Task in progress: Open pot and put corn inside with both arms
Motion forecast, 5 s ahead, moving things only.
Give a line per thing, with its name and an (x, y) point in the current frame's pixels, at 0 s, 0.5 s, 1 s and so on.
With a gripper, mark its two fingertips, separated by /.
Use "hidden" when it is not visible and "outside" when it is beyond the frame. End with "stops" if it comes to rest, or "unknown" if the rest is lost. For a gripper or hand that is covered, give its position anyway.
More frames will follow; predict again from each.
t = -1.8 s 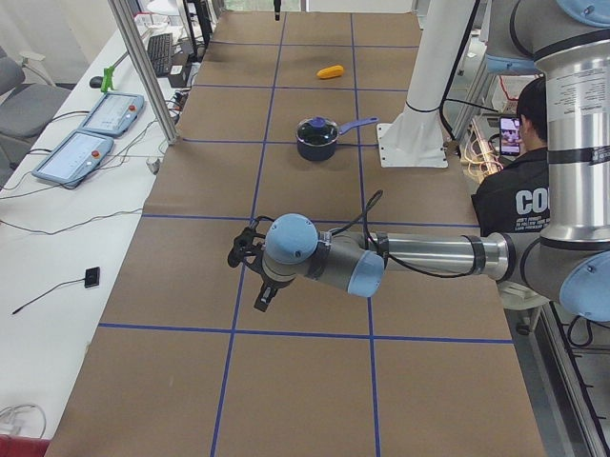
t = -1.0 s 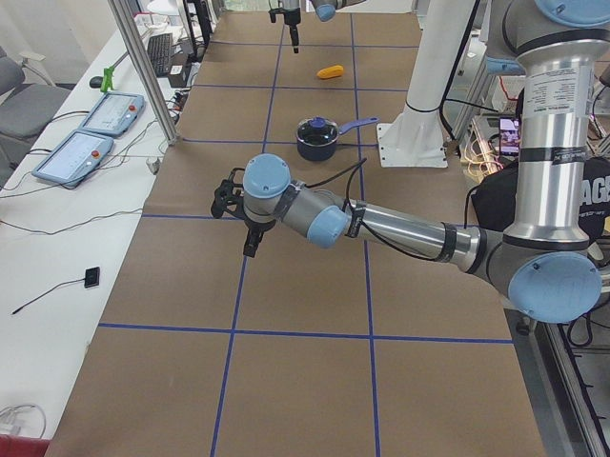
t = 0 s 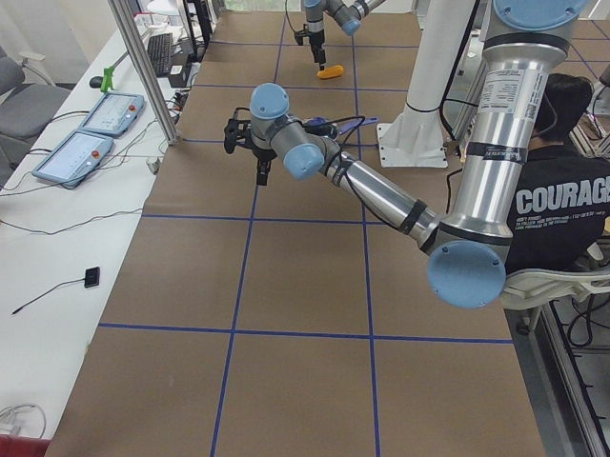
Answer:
yellow corn cob: (330, 72) (330, 72) (330, 72) (329, 72) (327, 70) (313, 64) (298, 58) (283, 52) (280, 51) stops
robot's left gripper: (262, 182)/(266, 156) (264, 166)/(266, 140) (268, 150)/(269, 126) (270, 148)/(271, 125) (276, 143)/(276, 120) (290, 133)/(290, 113) (300, 129)/(300, 111) (306, 129)/(307, 112) (312, 130)/(312, 114) (314, 133)/(314, 118) (315, 133)/(315, 120)
robot's right gripper: (323, 72)/(318, 64) (330, 74)/(324, 67) (333, 76)/(327, 69) (332, 76)/(330, 73) (329, 74)/(327, 72) (310, 68)/(308, 66) (296, 63)/(295, 60) (285, 57)/(284, 54) (281, 55)/(279, 52) stops

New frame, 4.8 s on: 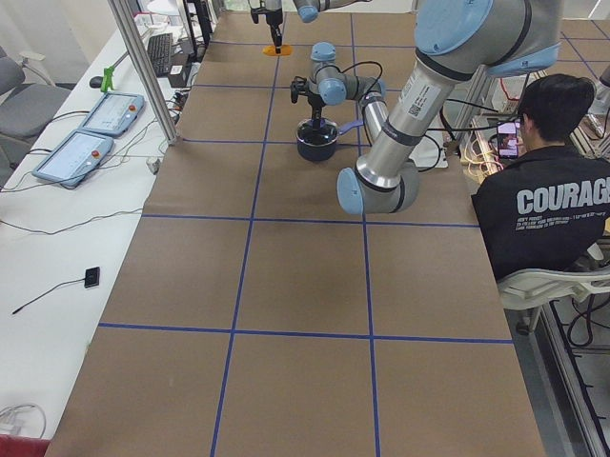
glass lid with blue knob: (317, 129) (317, 129) (317, 131) (315, 140) (309, 161) (304, 181) (299, 196) (295, 203) (290, 210) (288, 220) (291, 242)
yellow corn cob: (277, 50) (277, 50) (273, 53) (271, 55) hidden hidden hidden hidden hidden (318, 140) (319, 141)
robot's left gripper: (314, 133)/(315, 119) (315, 132)/(315, 121) (316, 131)/(316, 121) (312, 137)/(316, 126) (305, 158)/(310, 146) (297, 181)/(304, 168) (293, 198)/(301, 184) (287, 205)/(295, 191) (282, 211)/(290, 196) (280, 219)/(289, 205) (284, 243)/(294, 228)
robot's right gripper: (279, 55)/(278, 52) (279, 55)/(277, 52) (274, 55)/(273, 52) (273, 67)/(273, 64) (281, 86)/(281, 82) (292, 109)/(293, 106) (302, 128)/(302, 124) (309, 133)/(309, 129) (312, 133)/(312, 129) (313, 130)/(312, 120) (297, 108)/(298, 99)

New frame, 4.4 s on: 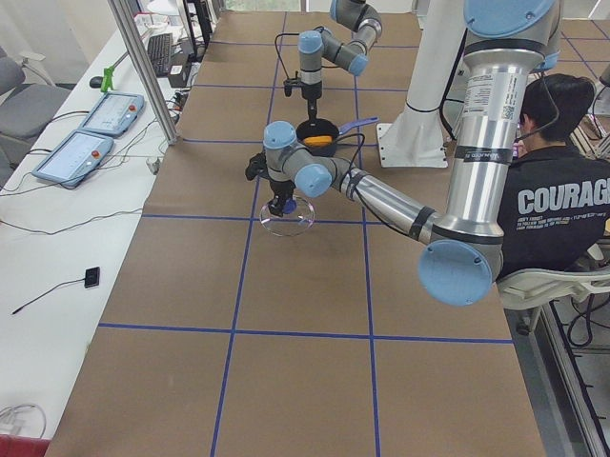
glass lid with blue knob: (287, 215) (290, 237) (294, 260) (295, 269) (295, 274) stops
robot's left gripper: (280, 216)/(289, 202) (282, 237)/(293, 223) (286, 260)/(297, 246) (289, 272)/(299, 257) (289, 276)/(299, 261) (288, 277)/(299, 262) (288, 278)/(298, 263) (287, 277)/(297, 262) (282, 277)/(298, 256) (270, 281)/(286, 258) (258, 319)/(277, 292)
robot's right gripper: (313, 131)/(313, 124) (301, 114)/(302, 105) (287, 90)/(287, 82) (284, 83)/(283, 75) (284, 83)/(283, 76) (284, 84)/(283, 76) (284, 84)/(283, 76) (284, 84)/(283, 76) (284, 84)/(283, 76) (281, 75)/(279, 67) (279, 52)/(277, 44)

